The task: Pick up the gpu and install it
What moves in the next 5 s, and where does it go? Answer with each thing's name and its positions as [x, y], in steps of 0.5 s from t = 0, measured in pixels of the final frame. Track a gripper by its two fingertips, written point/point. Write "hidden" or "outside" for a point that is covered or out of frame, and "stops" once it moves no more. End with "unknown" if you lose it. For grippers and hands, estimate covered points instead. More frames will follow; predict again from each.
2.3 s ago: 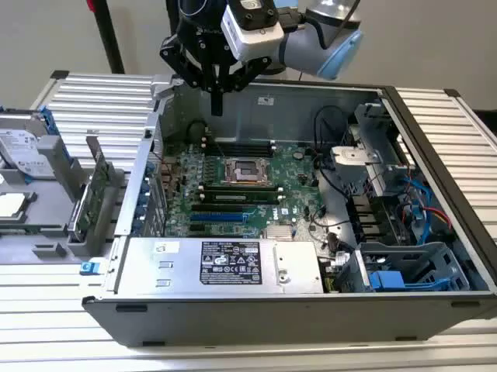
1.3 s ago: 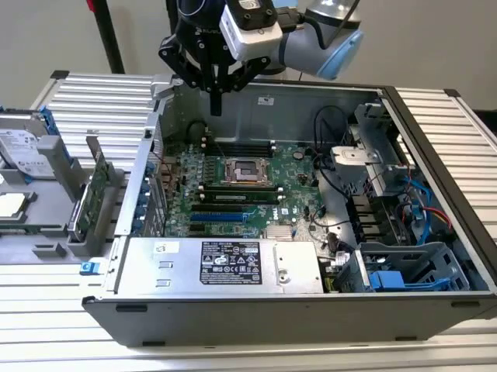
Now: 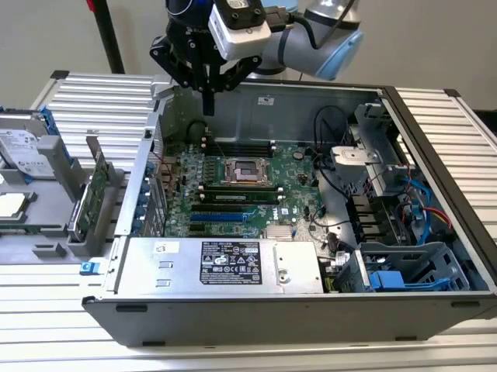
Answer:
gripper: [208, 112]/[208, 112] [205, 112]/[205, 112] [202, 112]/[202, 112] [199, 112]/[199, 112] [197, 111]/[197, 111] [194, 111]/[194, 111] [190, 111]/[190, 111] [187, 111]/[187, 111] [183, 111]/[183, 111] [180, 111]/[180, 111] [177, 111]/[177, 111]

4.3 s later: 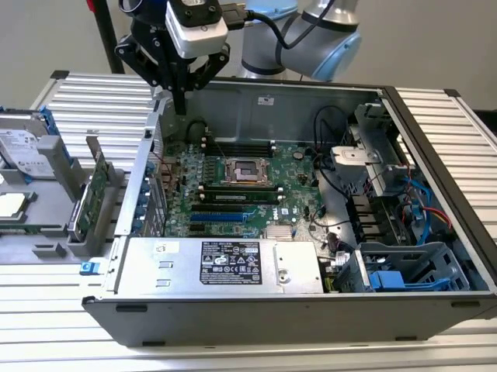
gripper: [182, 111]/[182, 111] [179, 111]/[179, 111] [175, 111]/[175, 111] [172, 110]/[172, 110] [169, 110]/[169, 110] [166, 110]/[166, 110] [162, 110]/[162, 110] [159, 110]/[159, 110] [156, 110]/[156, 110] [153, 110]/[153, 110] [149, 110]/[149, 110]

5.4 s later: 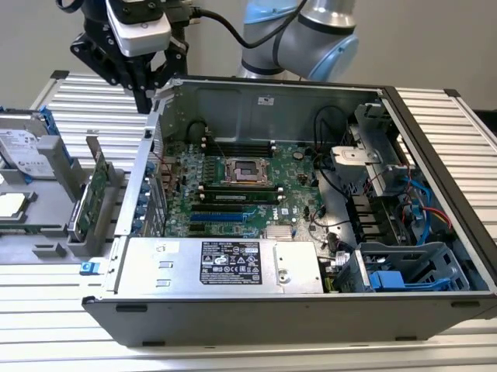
gripper: [146, 109]/[146, 109] [142, 109]/[142, 109] [138, 109]/[138, 109] [134, 109]/[134, 109] [131, 109]/[131, 109] [127, 109]/[127, 109] [124, 109]/[124, 109] [121, 109]/[121, 109] [117, 108]/[117, 108] [114, 108]/[114, 108] [110, 108]/[110, 108]

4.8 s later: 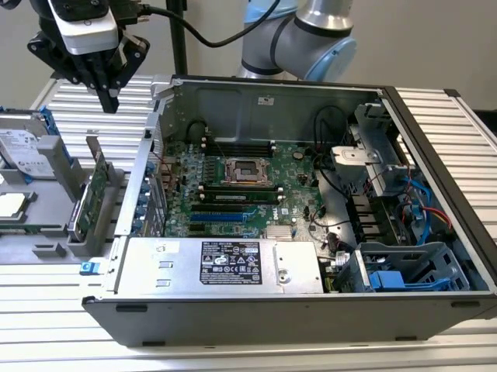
gripper: [112, 108]/[112, 108] [108, 108]/[108, 108] [104, 108]/[104, 108] [100, 108]/[100, 108] [95, 108]/[95, 108] [91, 108]/[91, 108] [86, 107]/[86, 107] [81, 107]/[81, 107] [76, 107]/[76, 107] [71, 107]/[71, 107] [66, 107]/[66, 107]

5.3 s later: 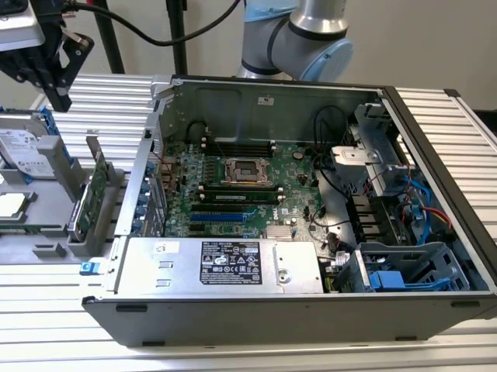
gripper: [63, 107]/[63, 107] [58, 106]/[58, 106] [55, 106]/[55, 106] [54, 106]/[54, 106] [54, 107]/[54, 107] [53, 109]/[53, 109] [52, 110]/[52, 110] [51, 112]/[51, 112] [50, 113]/[50, 113] stops

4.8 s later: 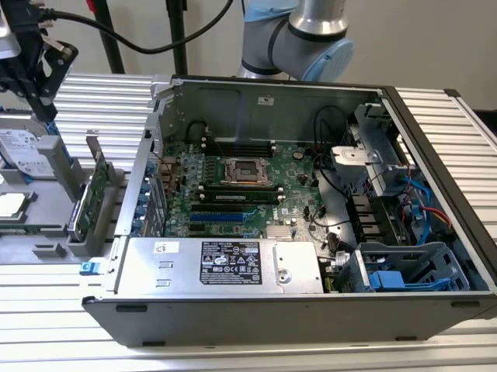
gripper: [48, 116]/[48, 116] [47, 117]/[47, 117] [46, 118]/[46, 118] [45, 120]/[45, 120] [43, 121]/[43, 121] [42, 123]/[42, 123] [40, 125]/[40, 125] [39, 127]/[39, 127] [37, 129]/[37, 129] stops

